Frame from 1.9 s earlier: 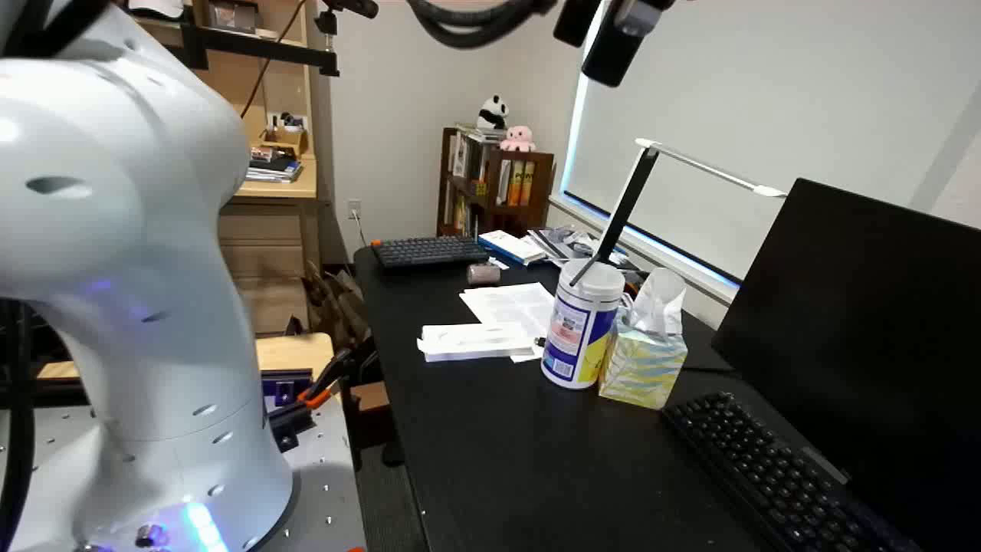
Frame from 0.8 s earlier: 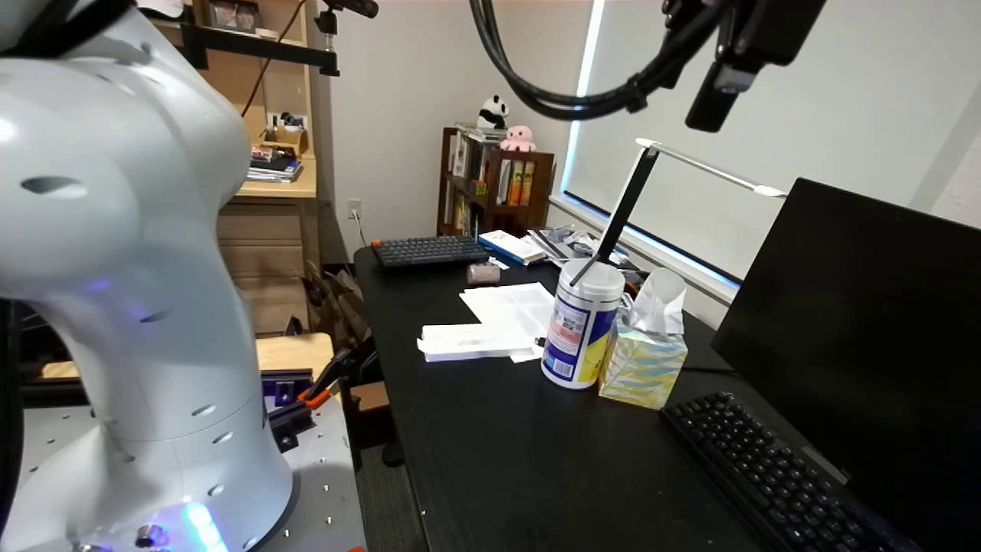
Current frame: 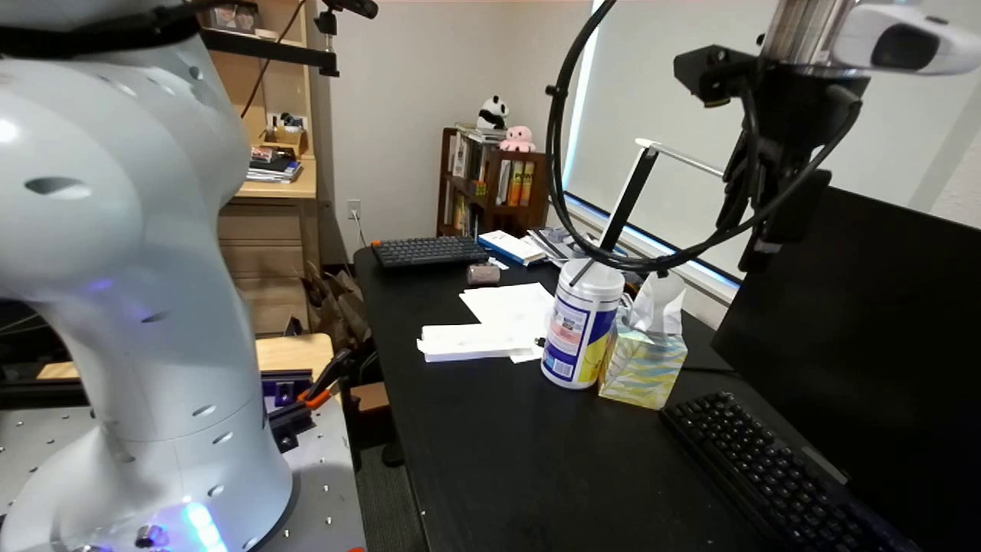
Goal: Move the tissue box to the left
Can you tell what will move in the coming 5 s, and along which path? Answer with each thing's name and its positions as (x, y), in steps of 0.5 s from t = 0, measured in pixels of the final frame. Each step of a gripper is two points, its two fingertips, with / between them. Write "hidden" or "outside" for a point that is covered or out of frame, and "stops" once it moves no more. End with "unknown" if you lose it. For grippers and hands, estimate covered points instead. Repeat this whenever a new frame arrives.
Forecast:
yellow patterned tissue box: (645, 350) (645, 350) (645, 350) (645, 350) (645, 350) (645, 350) (645, 350) (645, 350) (645, 350) (644, 347) (635, 318)
gripper: (750, 270)/(728, 232) (731, 293)/(711, 255) (689, 317)/(675, 281) (674, 339)/(663, 307) (664, 356)/(652, 327) (664, 365)/(651, 337) (662, 365)/(646, 336) (667, 365)/(647, 334) (661, 360)/(643, 329) (654, 358)/(647, 342) (654, 346)/(653, 344)

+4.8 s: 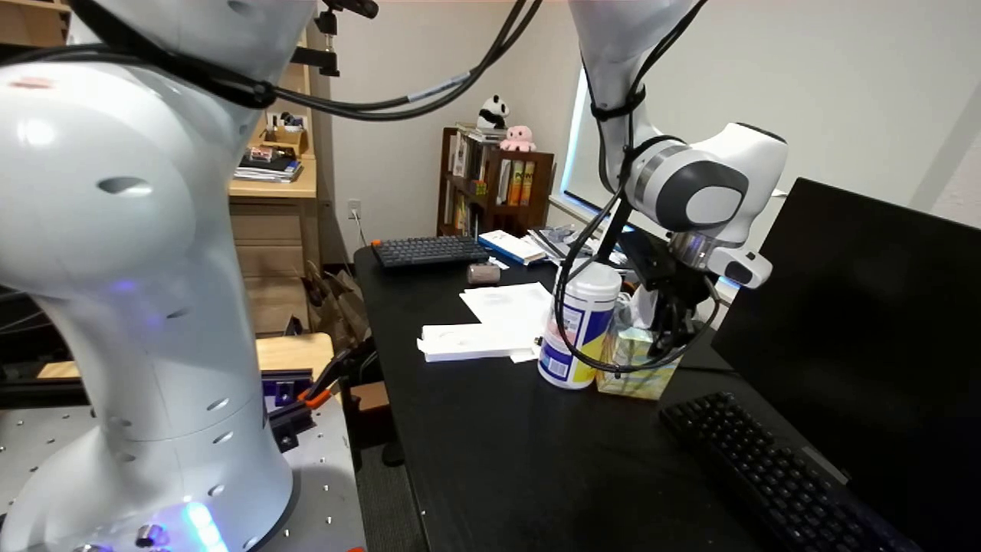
yellow patterned tissue box: (642, 343) (623, 280) (604, 216) (581, 158) (529, 177) (526, 196) (512, 231) (505, 250) (499, 270) (502, 274) (506, 276)
gripper: (653, 356)/(649, 348) (672, 310)/(670, 308) (693, 218)/(692, 217) (611, 175)/(609, 174) (556, 196)/(554, 195) (562, 209)/(560, 208) (539, 240)/(537, 240) (537, 261)/(535, 261) (523, 278)/(521, 277) (528, 281)/(524, 280) (537, 270)/(520, 266)

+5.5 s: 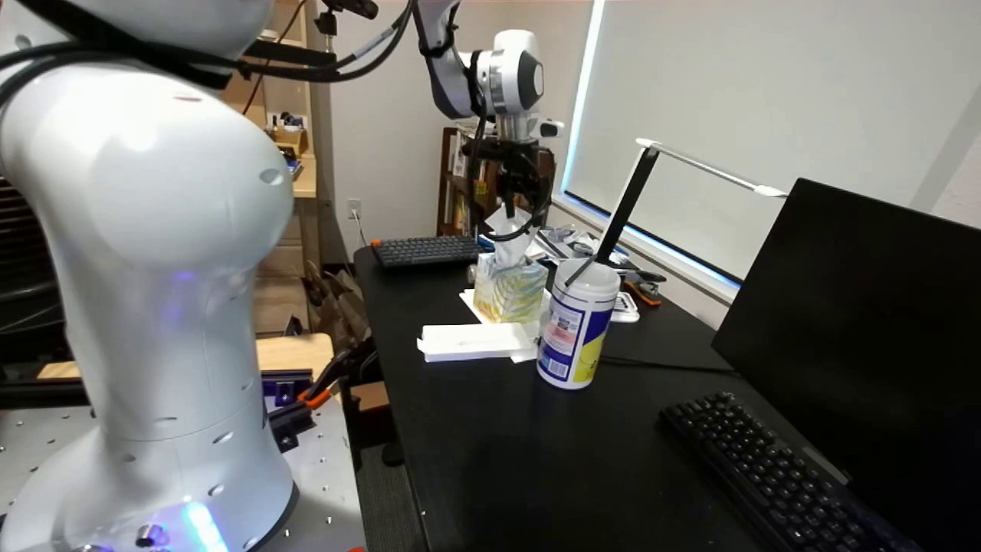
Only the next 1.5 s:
gripper: (537, 225)/(512, 217) (558, 147)/(527, 140) (584, 117)/(547, 112) (594, 139)/(553, 131)

